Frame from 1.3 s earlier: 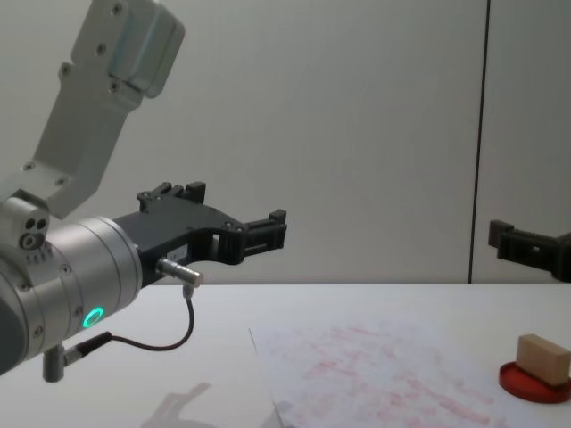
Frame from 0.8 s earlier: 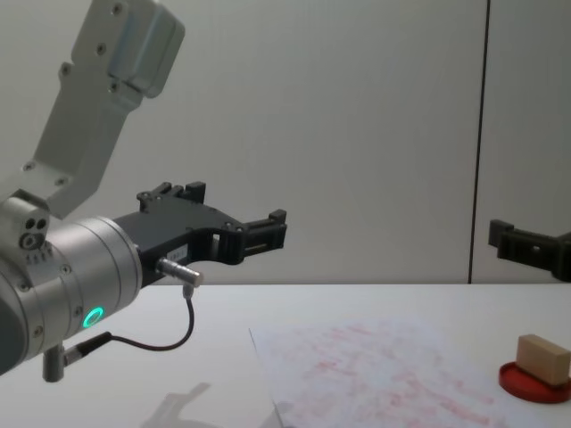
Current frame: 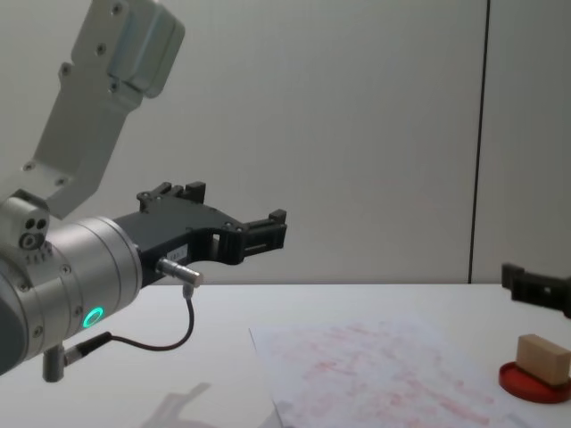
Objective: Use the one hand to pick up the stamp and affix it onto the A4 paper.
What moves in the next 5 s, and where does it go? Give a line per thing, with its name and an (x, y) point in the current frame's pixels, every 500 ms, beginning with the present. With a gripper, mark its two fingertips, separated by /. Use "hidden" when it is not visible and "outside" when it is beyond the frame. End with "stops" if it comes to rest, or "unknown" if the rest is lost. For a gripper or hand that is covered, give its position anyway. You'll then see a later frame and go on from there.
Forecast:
wooden stamp block: (543, 359) (543, 359) (543, 359) (543, 359) (543, 357) (536, 342) (502, 347) (474, 357) (472, 381) (471, 405) (472, 411)
right gripper: (509, 276)/(569, 267) (517, 316)/(569, 307) (514, 335)/(569, 325) (521, 348)/(566, 338) (528, 355)/(560, 346) (527, 335)/(550, 331) (494, 342)/(516, 335) (466, 352)/(489, 344) (465, 378)/(487, 368) (463, 403)/(486, 393) (464, 411)/(487, 400)

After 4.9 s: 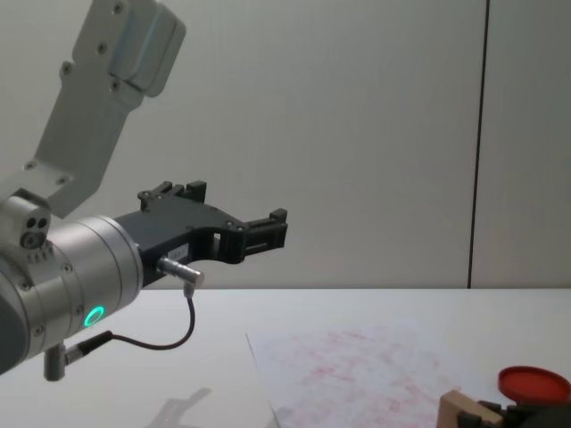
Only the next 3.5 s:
wooden stamp block: (470, 424) (478, 360) (490, 310) (523, 313) (548, 321) (546, 348) (545, 357) (546, 358)
right gripper: (462, 424)/(484, 413) (471, 360)/(495, 351) (485, 309)/(510, 302) (518, 311)/(542, 304) (544, 319)/(566, 312) (538, 348)/(563, 341) (532, 362)/(569, 353) (517, 362)/(569, 344)

